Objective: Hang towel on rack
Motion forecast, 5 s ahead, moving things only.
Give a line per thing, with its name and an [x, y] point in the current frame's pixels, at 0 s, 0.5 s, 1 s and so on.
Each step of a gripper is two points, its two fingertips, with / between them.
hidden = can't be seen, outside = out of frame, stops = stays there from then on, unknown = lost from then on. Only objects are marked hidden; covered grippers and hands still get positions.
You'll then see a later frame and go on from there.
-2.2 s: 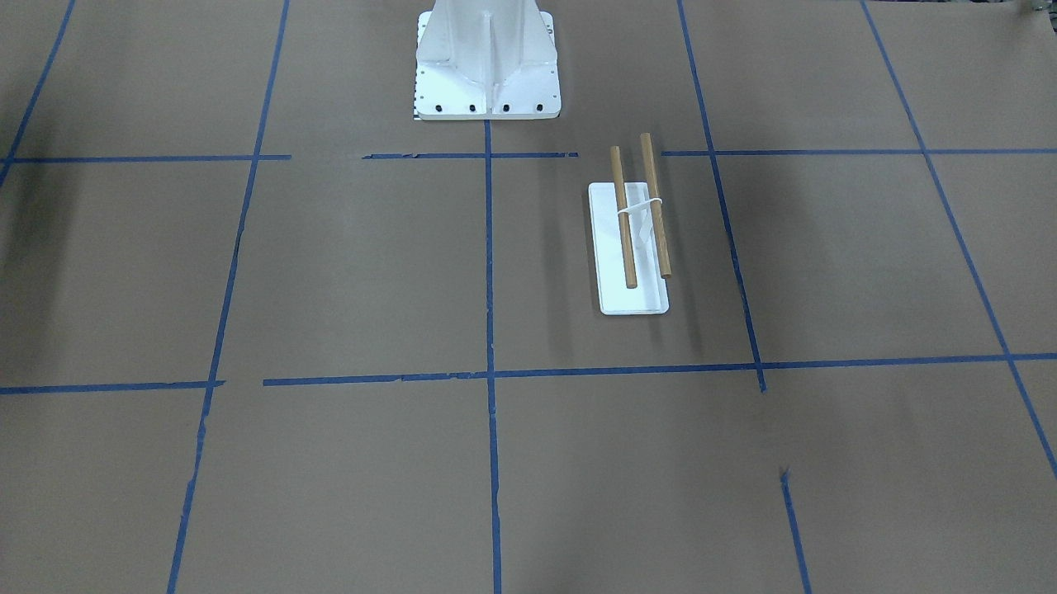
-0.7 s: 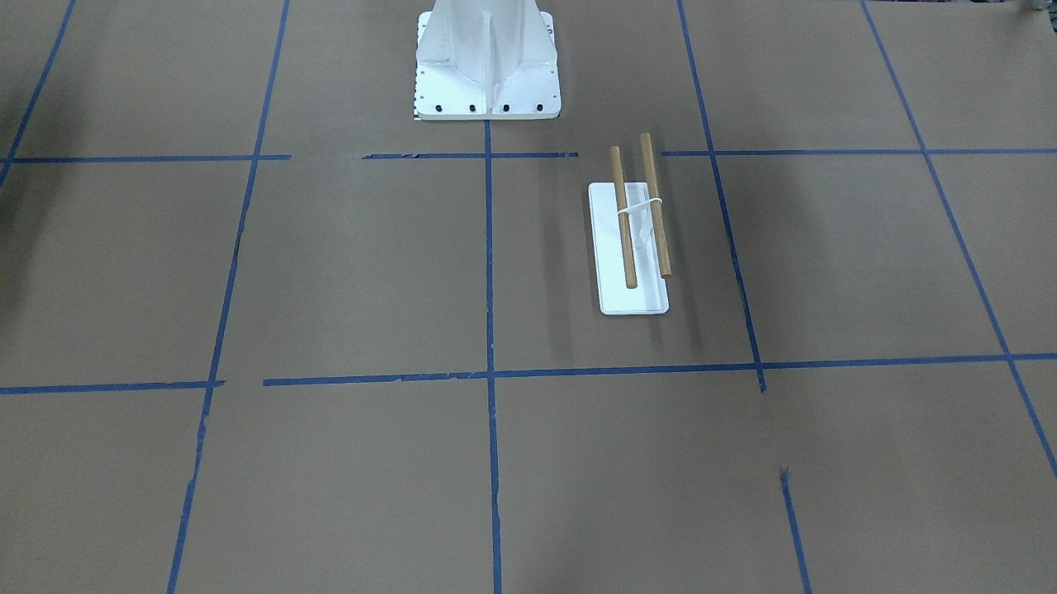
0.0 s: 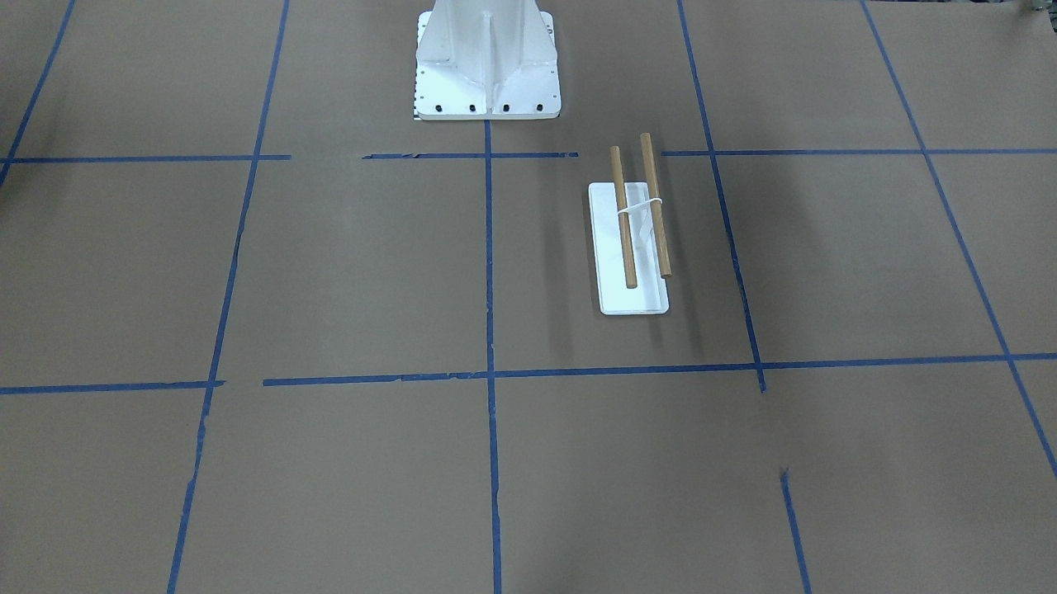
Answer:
purple towel: hidden hidden hidden hidden hidden hidden [65, 299] [308, 233] [467, 200] [514, 214] [557, 226]
robot's left gripper: outside outside outside outside outside outside outside/[1046, 202] [946, 245]/[904, 231] [815, 239]/[774, 232] [704, 227]/[664, 225] [634, 209]/[597, 215]
robot's right gripper: outside outside outside outside outside outside outside [291, 114]/[291, 114] [457, 102]/[457, 102] [543, 111]/[543, 111] [589, 118]/[589, 118]

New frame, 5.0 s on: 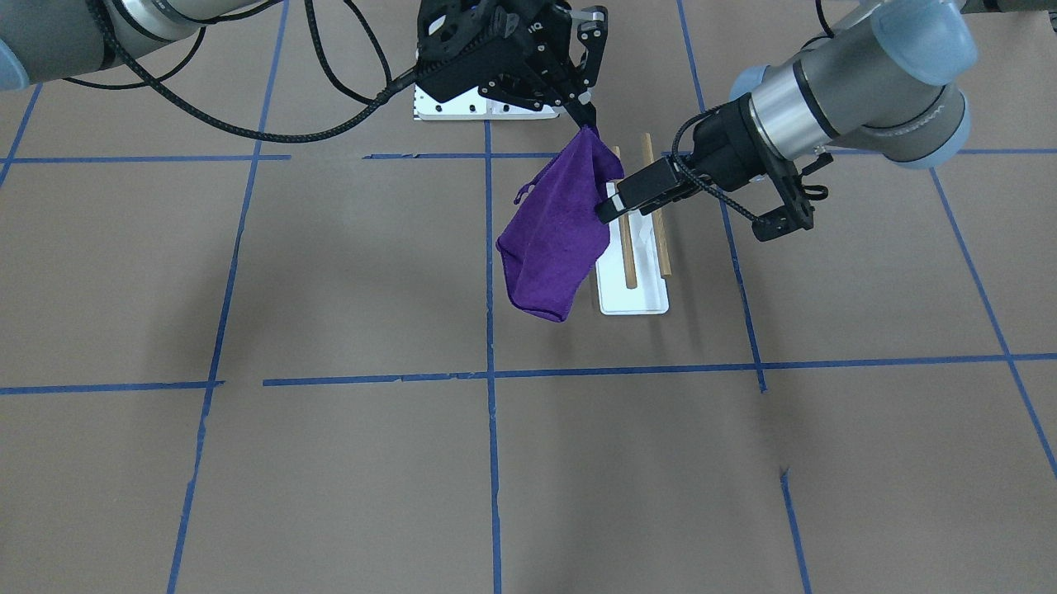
purple towel: [557, 226] [561, 224] [567, 223] [568, 226] [570, 229] [588, 228] [607, 226] [629, 222] [650, 217] [646, 223] [641, 228]
robot's left gripper: [638, 210]/[601, 215] [616, 204]/[580, 210] [610, 202]/[576, 207] [609, 197]/[579, 203] [599, 200]/[587, 202] [598, 203]/[597, 203] [614, 206]/[614, 206] [663, 179]/[662, 179] [701, 188]/[700, 188] [710, 204]/[706, 204] [736, 219]/[722, 221]
robot's right gripper: [587, 118]/[587, 119] [597, 116]/[597, 116] [601, 116]/[600, 116] [599, 125]/[599, 125] [599, 127]/[599, 127] [599, 127]/[597, 128] [593, 108]/[537, 134] [542, 103]/[473, 136] [514, 125]/[447, 152] [468, 138]/[403, 162] [404, 171]/[341, 187]

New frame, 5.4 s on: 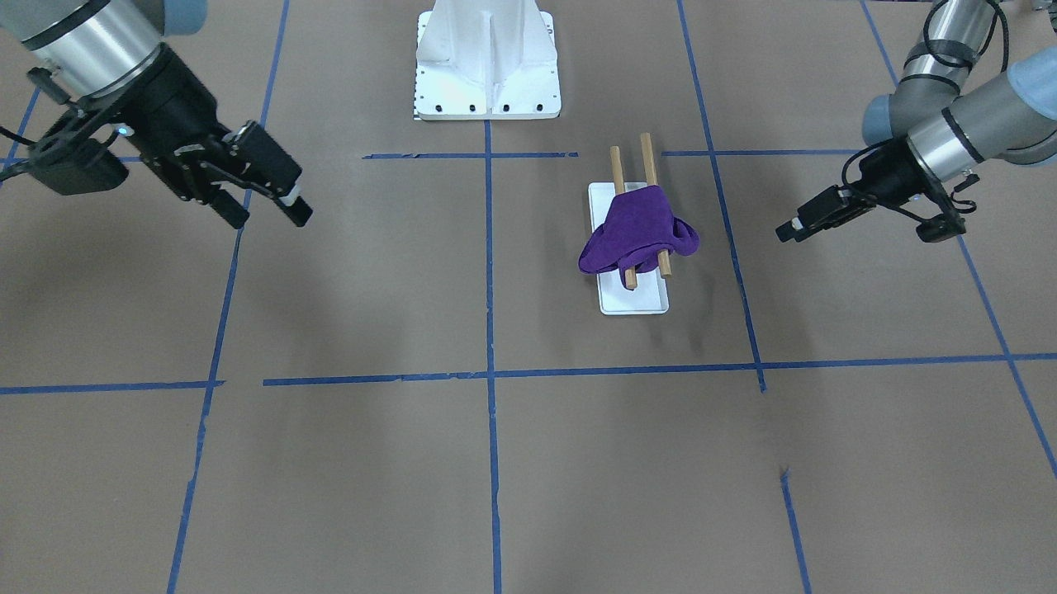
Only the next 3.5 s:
robot's left gripper: [792, 238]/[778, 237] [904, 265]/[884, 258] outside/[1055, 294] outside outside outside outside/[1047, 178] outside/[1017, 185]
robot's right gripper: [302, 220]/[243, 224] [110, 267]/[46, 268] outside outside outside outside outside outside

